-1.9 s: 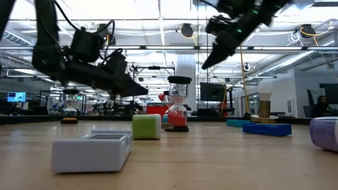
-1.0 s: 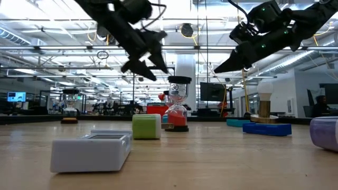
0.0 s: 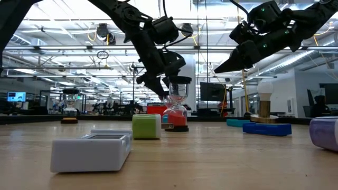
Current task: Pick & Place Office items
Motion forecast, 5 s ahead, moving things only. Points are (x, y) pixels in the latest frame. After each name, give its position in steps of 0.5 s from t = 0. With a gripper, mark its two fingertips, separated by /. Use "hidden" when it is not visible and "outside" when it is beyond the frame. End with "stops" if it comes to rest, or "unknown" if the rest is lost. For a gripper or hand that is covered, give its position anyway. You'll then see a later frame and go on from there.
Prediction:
small hourglass with black caps: (169, 106) (166, 103) (159, 94) (157, 104) (157, 108) stops
robot's left gripper: (167, 98)/(177, 96) (165, 90)/(174, 88) (155, 78)/(163, 75) (155, 97)/(163, 96) (155, 101)/(164, 100) (153, 92)/(163, 90) (157, 73)/(159, 72) (156, 71)/(156, 71) (146, 66)/(146, 66) (147, 68)/(147, 68) (147, 69)/(147, 68)
robot's right gripper: (215, 71)/(215, 71) (215, 71)/(215, 71) (214, 70)/(214, 70) (214, 70)/(214, 70) (214, 70)/(214, 70) (214, 70)/(214, 70) (215, 71)/(215, 71) (215, 71)/(215, 71) (237, 90)/(238, 90) (242, 115)/(251, 118) (236, 121)/(252, 125)

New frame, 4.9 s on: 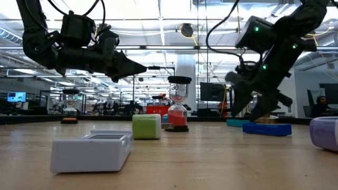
flat teal case: (239, 123) (236, 122) (227, 114) (207, 95) (187, 76) (176, 66) (164, 67) (140, 76) (120, 86) (104, 101) (87, 115)
robot's left gripper: (147, 69)/(147, 69) (147, 70)/(147, 70) (147, 75)/(147, 73) (158, 85)/(162, 80) (164, 76)/(170, 58) (166, 73)/(171, 56) (168, 65)/(170, 59) (159, 70)/(161, 66) (86, 97)/(87, 92) (66, 116)/(64, 112) (73, 113)/(67, 108)
robot's right gripper: (234, 116)/(250, 121) (241, 124)/(250, 126) (237, 118)/(242, 119) (197, 87)/(198, 87) (185, 74)/(185, 72) (183, 71)/(182, 68) (181, 69)/(181, 66) (183, 65)/(185, 61) (182, 62)/(183, 60) (180, 59)/(181, 58) (186, 70)/(186, 69)

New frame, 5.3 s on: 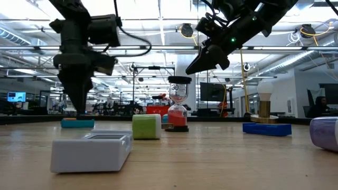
flat teal case: (78, 123) (80, 123) (81, 123) (79, 97) (26, 55) hidden hidden hidden hidden hidden hidden
robot's left gripper: (81, 114)/(77, 111) (86, 123)/(85, 123) (81, 129)/(80, 129) (78, 102)/(79, 99) (31, 65)/(30, 56) outside outside outside outside outside outside

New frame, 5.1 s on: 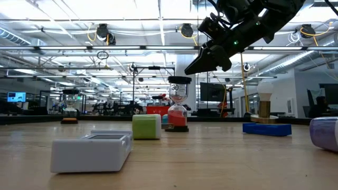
robot's left gripper: outside outside (72, 51)/(72, 51) (136, 80)/(136, 80) (144, 96)/(145, 93) (150, 92)/(152, 85) (153, 89)/(156, 83) (161, 96)/(164, 88) (166, 111)/(164, 107) (172, 111)/(167, 110) (173, 124)/(170, 125)
robot's right gripper: (186, 72)/(186, 71) (186, 72)/(186, 71) (187, 69)/(187, 68) (199, 54)/(199, 54) (199, 69)/(199, 69) (207, 84)/(207, 84) (204, 83)/(204, 83) (202, 81)/(202, 81) stops

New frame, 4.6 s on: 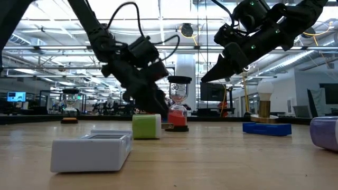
small light blue and white block: hidden hidden (192, 89) (194, 87) (195, 86) (196, 87) (208, 95) (223, 105) (237, 115) (245, 118) (251, 120)
robot's left gripper: (173, 118)/(168, 118) (174, 122)/(172, 123) (193, 92)/(194, 92) (195, 88)/(197, 88) (195, 88)/(197, 88) (195, 89)/(198, 87) (188, 88)/(190, 85) (184, 78)/(184, 77) (174, 79)/(174, 79) (176, 79)/(176, 79) (164, 87)/(164, 87)
robot's right gripper: (202, 80)/(202, 80) (202, 80)/(202, 80) (213, 84)/(216, 90) (202, 73)/(208, 92) (190, 77)/(194, 90) (191, 80)/(194, 90) (205, 88)/(209, 96) (234, 106)/(238, 108) (236, 117)/(235, 117) (253, 121)/(247, 120) (250, 101)/(255, 103)

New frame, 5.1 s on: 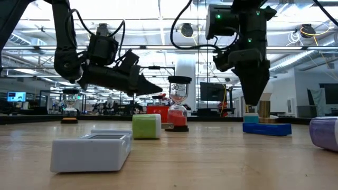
small light blue and white block: (251, 120) (250, 120) (250, 115) (321, 59) hidden hidden hidden hidden hidden hidden hidden
robot's right gripper: (251, 103)/(256, 104) (252, 119)/(255, 120) (248, 116)/(251, 117) (301, 48)/(310, 55) outside outside outside outside outside outside outside

